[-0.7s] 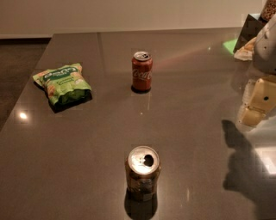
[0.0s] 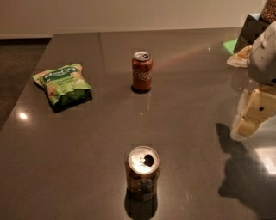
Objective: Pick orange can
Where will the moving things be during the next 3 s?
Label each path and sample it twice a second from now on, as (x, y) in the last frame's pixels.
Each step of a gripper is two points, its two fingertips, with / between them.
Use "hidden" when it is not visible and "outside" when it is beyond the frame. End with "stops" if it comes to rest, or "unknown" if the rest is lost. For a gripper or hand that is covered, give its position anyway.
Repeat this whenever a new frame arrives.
robot gripper: (227, 62)/(233, 137) (204, 79)/(215, 162) (181, 96)/(196, 186) (161, 105)/(175, 204) (147, 118)/(158, 204) (136, 131)/(142, 195) (124, 144)/(127, 186)

